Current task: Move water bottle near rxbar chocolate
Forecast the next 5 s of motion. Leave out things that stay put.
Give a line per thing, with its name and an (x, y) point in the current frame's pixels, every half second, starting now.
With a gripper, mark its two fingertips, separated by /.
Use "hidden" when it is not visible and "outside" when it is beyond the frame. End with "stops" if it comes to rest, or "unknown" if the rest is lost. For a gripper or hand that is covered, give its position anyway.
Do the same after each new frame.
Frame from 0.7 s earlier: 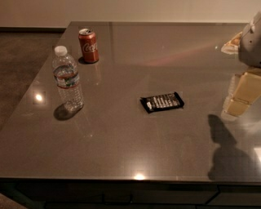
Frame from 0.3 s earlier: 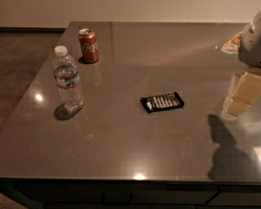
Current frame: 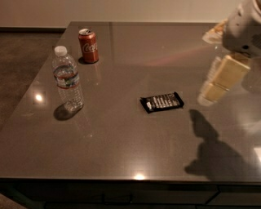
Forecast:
clear plastic water bottle: (68, 81) (68, 81) (68, 81) (68, 81) (68, 81) (68, 81) (68, 81) (68, 81) (68, 81) (72, 79) (84, 73)
robot gripper: (204, 102)/(204, 38) (163, 82)/(168, 22) (122, 73)/(134, 12) (87, 71)/(105, 10) (67, 73)/(88, 16) (58, 80)/(79, 25) (50, 85)/(72, 32) (46, 88)/(68, 36) (49, 84)/(65, 50) (57, 76)/(68, 60) (72, 67)/(81, 53)

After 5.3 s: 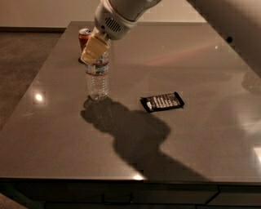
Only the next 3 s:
clear plastic water bottle: (97, 69) (115, 66) (130, 65) (141, 64) (150, 64) (153, 64) (156, 63)
robot gripper: (86, 63)/(95, 49) (106, 59)/(113, 46) (123, 58)/(129, 45) (134, 57)/(140, 45) (144, 57)/(149, 44) (148, 57)/(152, 44) (150, 57)/(155, 44)

